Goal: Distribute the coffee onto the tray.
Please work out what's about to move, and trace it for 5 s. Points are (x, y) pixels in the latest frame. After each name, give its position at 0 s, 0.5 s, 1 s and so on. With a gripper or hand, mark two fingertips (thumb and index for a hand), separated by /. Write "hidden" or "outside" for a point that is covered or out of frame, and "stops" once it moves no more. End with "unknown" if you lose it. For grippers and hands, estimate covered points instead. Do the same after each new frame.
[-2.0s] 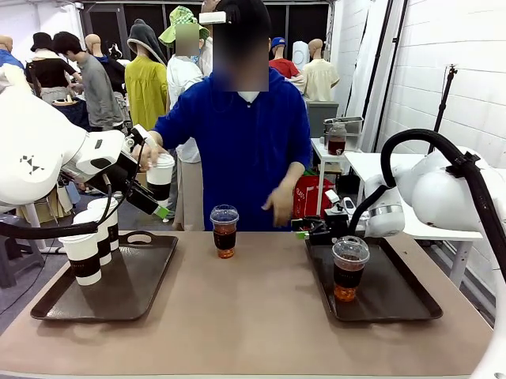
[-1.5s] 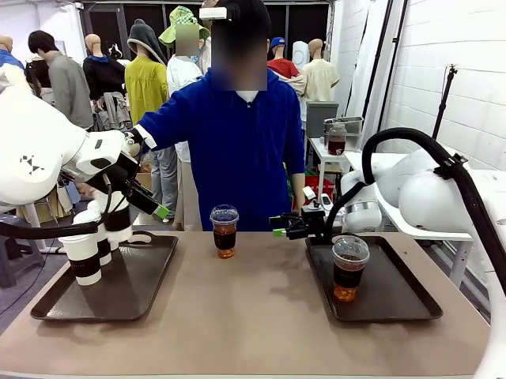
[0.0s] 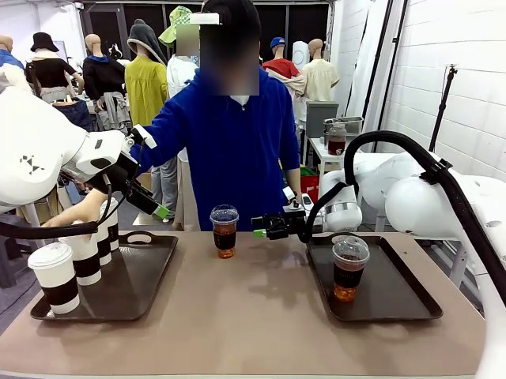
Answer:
clear plastic cup of coffee: (225, 231) (225, 231) (225, 231) (225, 231) (225, 231) (225, 231) (224, 231) (222, 231) (222, 227) (233, 212) (264, 203)
hand on the left: (62, 230)/(41, 229) (118, 228)/(103, 229) (174, 227)/(166, 230) (207, 226)/(202, 230) (204, 226)/(199, 230) (201, 226)/(196, 230) outside outside outside outside outside
robot's right gripper: (251, 223)/(253, 234) (243, 226)/(246, 237) (237, 227)/(238, 238) (232, 229)/(233, 239) (231, 230)/(231, 241) (226, 232)/(227, 242) (219, 234)/(220, 244) (214, 233)/(215, 242) (212, 234)/(213, 240) (221, 216)/(223, 222) (253, 205)/(256, 210)

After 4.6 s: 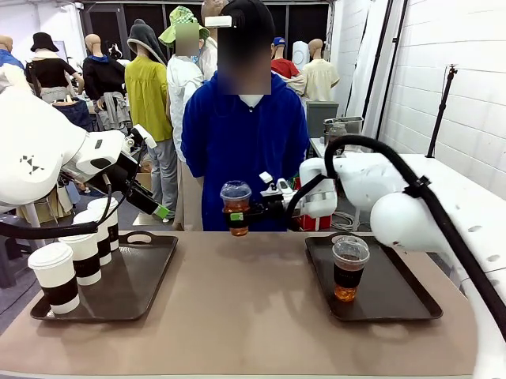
clear plastic cup of coffee: (236, 208) (270, 202) (281, 207) (284, 208) (308, 210) (323, 220) (329, 230) (332, 234) stops
robot's right gripper: (226, 212)/(228, 218) (259, 206)/(262, 211) (270, 210)/(272, 216) (273, 212)/(275, 218) (298, 213)/(300, 219) (313, 224)/(315, 231) (318, 232)/(320, 240) (320, 235)/(322, 243) (322, 237)/(323, 244) (325, 235)/(327, 245) (333, 235)/(335, 245)

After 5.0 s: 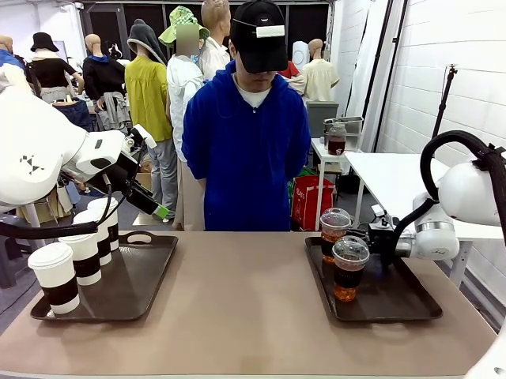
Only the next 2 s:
robot's right gripper: (333, 235)/(335, 245) (352, 239)/(352, 248) (356, 242)/(356, 251) stops

